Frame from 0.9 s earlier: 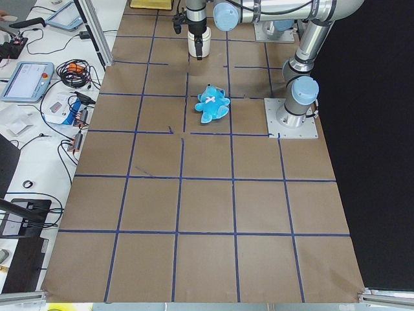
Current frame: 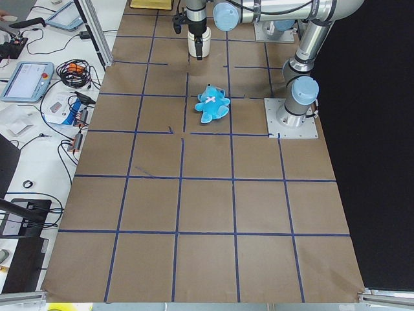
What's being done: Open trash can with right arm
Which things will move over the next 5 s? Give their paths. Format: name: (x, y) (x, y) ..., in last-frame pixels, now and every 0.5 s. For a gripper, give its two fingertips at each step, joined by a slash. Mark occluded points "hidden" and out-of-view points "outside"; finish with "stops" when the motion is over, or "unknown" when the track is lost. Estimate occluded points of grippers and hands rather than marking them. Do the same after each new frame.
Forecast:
left gripper: (195, 14)/(195, 13) (195, 17)/(195, 16) (195, 21)/(195, 19) (195, 24)/(195, 23) (195, 27)/(195, 26) (195, 30)/(195, 28) (196, 31)/(196, 30) (196, 33)/(196, 32) (196, 34)/(196, 33) (196, 29)/(196, 27) (195, 22)/(195, 21)

